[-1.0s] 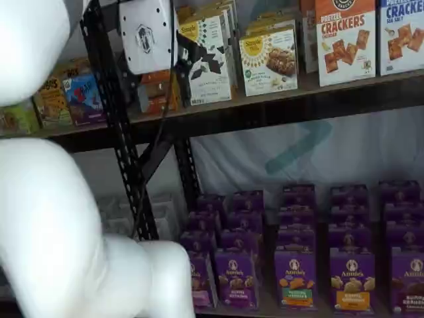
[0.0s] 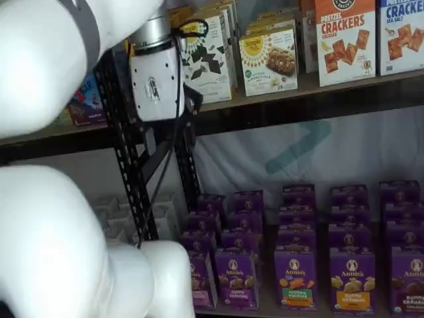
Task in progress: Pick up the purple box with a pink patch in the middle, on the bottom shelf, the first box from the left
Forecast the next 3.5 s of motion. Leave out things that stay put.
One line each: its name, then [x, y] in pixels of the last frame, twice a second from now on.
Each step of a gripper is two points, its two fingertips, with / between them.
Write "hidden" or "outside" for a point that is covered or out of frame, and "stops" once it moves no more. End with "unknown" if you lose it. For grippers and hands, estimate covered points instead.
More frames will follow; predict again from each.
gripper: [152, 149]/[189, 146] [161, 186]/[195, 186] [173, 218]/[204, 217] [179, 241]/[208, 242] [187, 260]/[214, 260] [188, 267]/[215, 268] [186, 265]/[211, 267] [187, 260]/[211, 261]

